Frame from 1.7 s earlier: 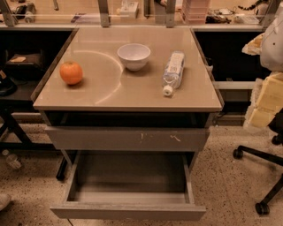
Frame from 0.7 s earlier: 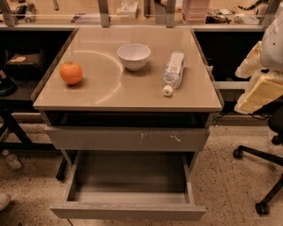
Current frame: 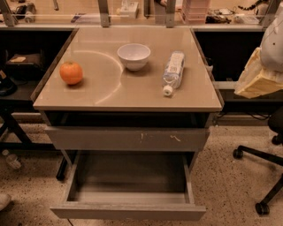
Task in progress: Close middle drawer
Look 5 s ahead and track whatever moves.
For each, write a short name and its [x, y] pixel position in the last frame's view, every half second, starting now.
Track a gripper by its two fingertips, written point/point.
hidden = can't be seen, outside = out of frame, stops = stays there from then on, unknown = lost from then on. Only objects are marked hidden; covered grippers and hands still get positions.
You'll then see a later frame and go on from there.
robot gripper: [236, 89]/[236, 93] [236, 89]/[236, 93] [242, 104]/[242, 108] [239, 155]/[239, 160] [235, 183]/[235, 188] [230, 199]/[231, 203] [226, 214]/[227, 219] [226, 217]/[227, 221] [226, 224]/[227, 224] [229, 224]/[231, 224] [226, 224]/[227, 224]

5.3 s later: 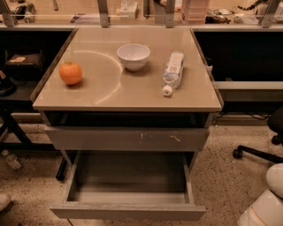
robot gripper: [222, 224]/[224, 224] [215, 224]/[216, 224] [207, 224]/[208, 224] [197, 224]/[198, 224] [187, 224]/[188, 224] [175, 224]/[176, 224] [167, 224]/[168, 224] [162, 224]/[162, 224] [158, 220]/[159, 223] [157, 219]/[157, 222] [157, 218]/[157, 222]

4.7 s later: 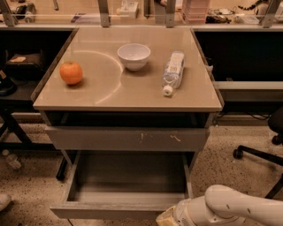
gray wooden drawer: [129, 184] [129, 184] [129, 184] [130, 175] [130, 173] [130, 173] [130, 173] [130, 172] [130, 169] [130, 167] [130, 166]
robot gripper: [157, 218]/[157, 222] [157, 218]/[157, 222] [159, 216]/[154, 224] [167, 205]/[156, 224] [166, 205]/[154, 224] [160, 213]/[156, 222] [155, 209]/[154, 214] [152, 202]/[152, 205] [152, 200]/[152, 202] [151, 191]/[150, 194] [150, 188]/[149, 191]

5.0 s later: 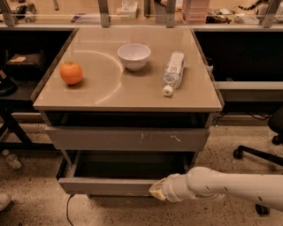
gray wooden drawer: [130, 166] [130, 166] [130, 165] [131, 157] [131, 154] stops
robot gripper: [150, 188]/[149, 191] [150, 188]/[150, 191] [153, 185]/[145, 200] [163, 175]/[144, 208] [161, 176]/[145, 204] [154, 182]/[146, 195] [149, 185]/[148, 187] [147, 182]/[147, 185] [147, 178]/[146, 181] [147, 175]/[147, 177] [148, 174]/[147, 177]

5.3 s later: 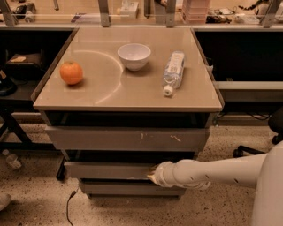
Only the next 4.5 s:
robot gripper: [148, 174]/[147, 177] [149, 172]/[145, 181] [155, 167]/[138, 194] [155, 167]/[138, 194] [176, 157]/[145, 188] [191, 159]/[151, 182] [190, 162]/[146, 184] [216, 183]/[173, 196] outside outside

